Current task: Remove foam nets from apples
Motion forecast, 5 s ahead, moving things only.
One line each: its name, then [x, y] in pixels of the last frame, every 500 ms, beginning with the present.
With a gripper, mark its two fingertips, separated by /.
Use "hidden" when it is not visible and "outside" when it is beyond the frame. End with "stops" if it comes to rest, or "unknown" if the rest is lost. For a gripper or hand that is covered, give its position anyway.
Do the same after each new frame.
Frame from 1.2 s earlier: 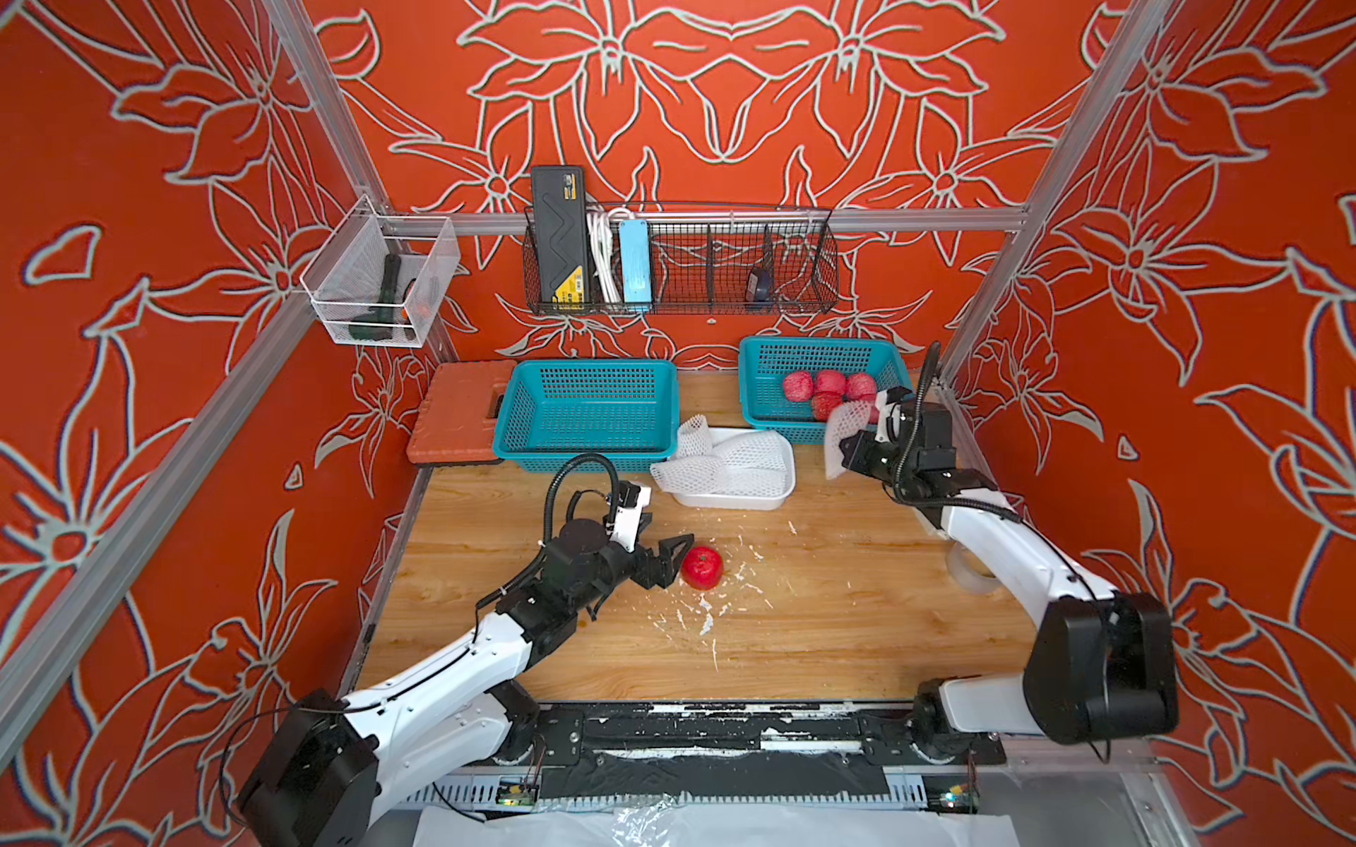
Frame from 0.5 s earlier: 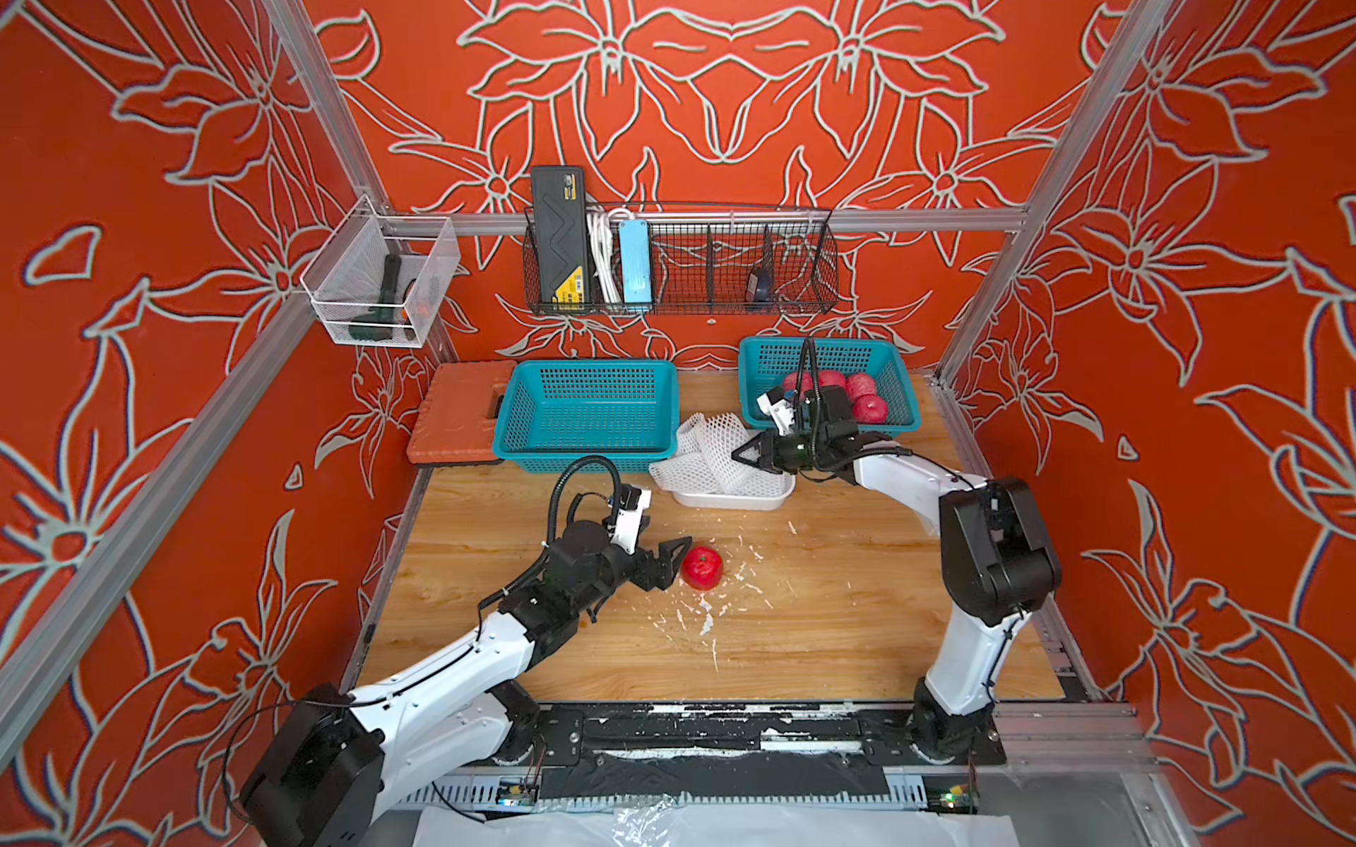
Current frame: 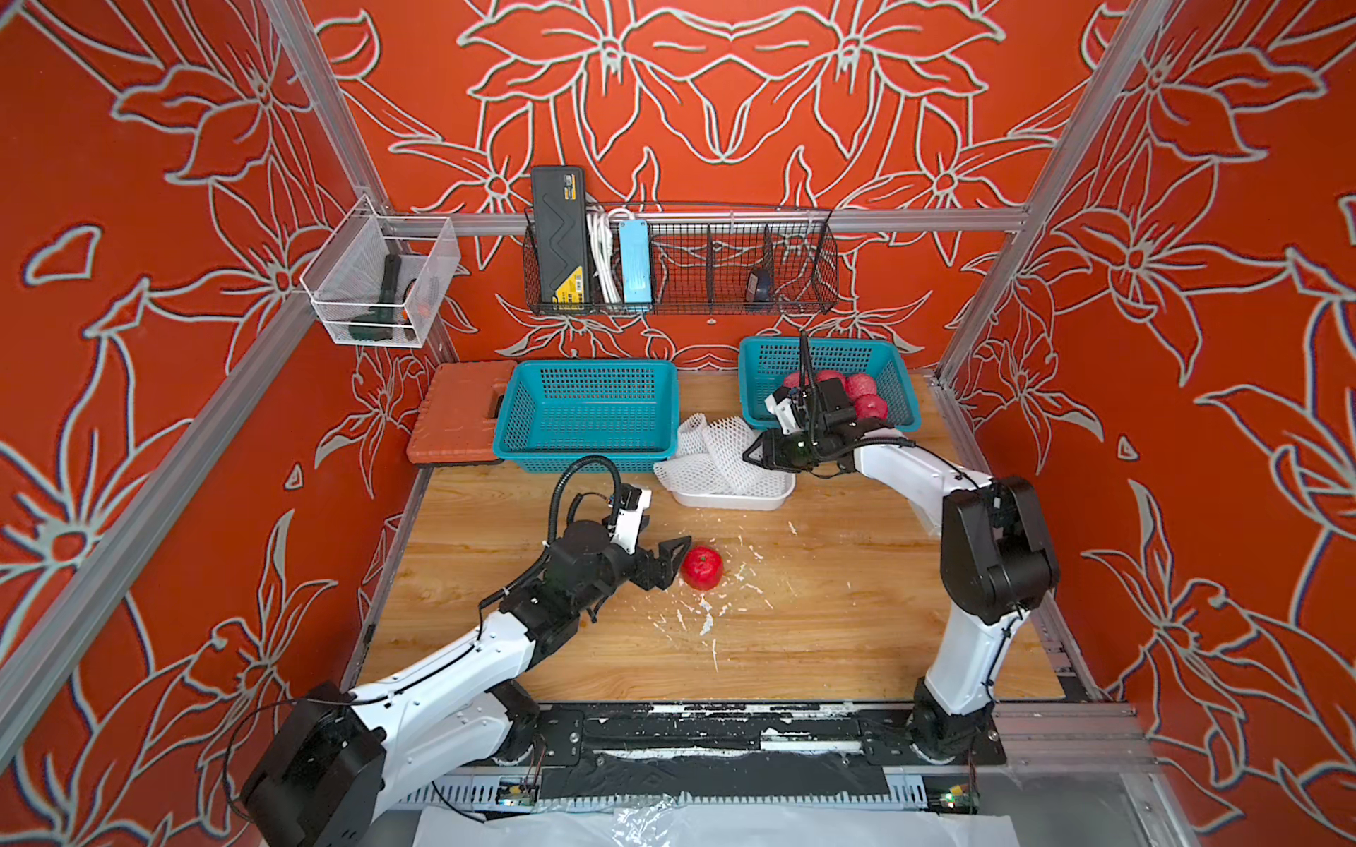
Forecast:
red apple: [701, 565] [701, 565] [701, 565] [701, 552] [701, 539] [715, 473] [794, 390] [801, 389] [799, 407] stops
left gripper: [693, 538]/[674, 572] [691, 545]/[672, 579] [689, 552]/[670, 586] [685, 556]/[667, 590] [681, 559]/[663, 594] [682, 529]/[665, 569] [754, 493]/[733, 530] [759, 501]/[737, 535] [691, 478]/[680, 516] [637, 500]/[636, 538] [594, 504]/[600, 540]
right gripper: [744, 453]/[750, 464] [741, 489]/[754, 507] [737, 525]/[758, 550] [721, 530]/[742, 553] [703, 534]/[724, 553] [705, 476]/[724, 496] [787, 387]/[796, 408] [794, 379]/[803, 398] [794, 377]/[805, 396] [824, 395]/[831, 424] [862, 475]/[854, 513]

